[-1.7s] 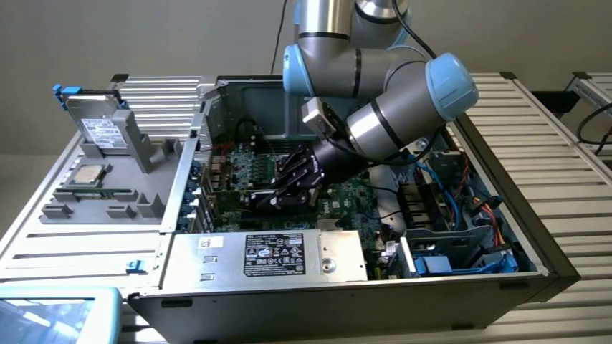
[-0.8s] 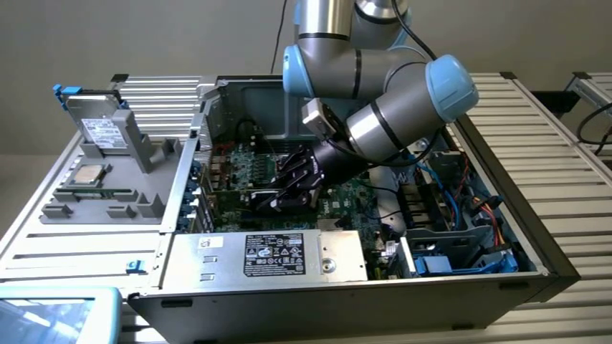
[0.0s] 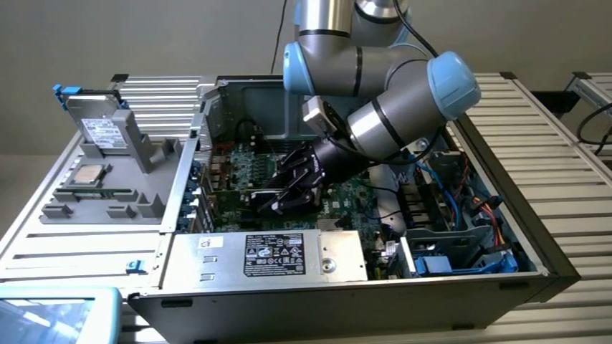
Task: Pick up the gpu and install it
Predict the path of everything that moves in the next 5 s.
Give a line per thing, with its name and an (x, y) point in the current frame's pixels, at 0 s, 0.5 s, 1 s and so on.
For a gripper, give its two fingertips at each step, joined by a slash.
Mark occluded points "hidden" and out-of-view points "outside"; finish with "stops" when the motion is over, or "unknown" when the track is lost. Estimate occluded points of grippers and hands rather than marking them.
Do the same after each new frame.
gripper: (266, 194)/(265, 211) (267, 190)/(266, 214) (267, 188)/(266, 213) (267, 188)/(266, 213) (267, 188)/(266, 213) (267, 187)/(266, 212) (267, 182)/(266, 207) (269, 179)/(268, 204) (270, 174)/(269, 199) (270, 168)/(269, 193) (270, 164)/(269, 189)

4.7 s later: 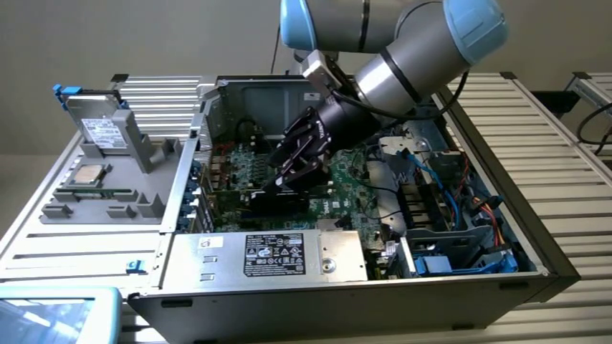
gripper: (270, 165)/(269, 190) (270, 164)/(269, 189) (270, 164)/(269, 189) (270, 164)/(269, 189) (269, 167)/(268, 187) (275, 176)/(275, 184) (282, 180)/(282, 181) (289, 179)/(289, 180) (291, 176)/(291, 177) (296, 177)/(296, 178) (298, 176)/(298, 177)

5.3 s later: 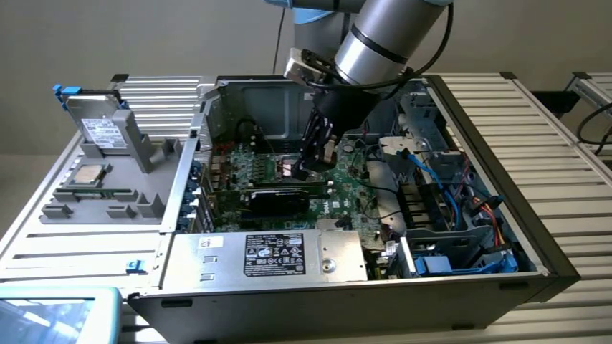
gripper: (298, 176)/(298, 176) (302, 178)/(302, 179) (303, 177)/(303, 178) (303, 177)/(303, 178) (307, 178)/(307, 179) (307, 177)/(307, 178) (306, 178)/(306, 179) (305, 179)/(305, 180) (294, 179)/(294, 180) (287, 179)/(287, 180) (282, 179)/(282, 180)

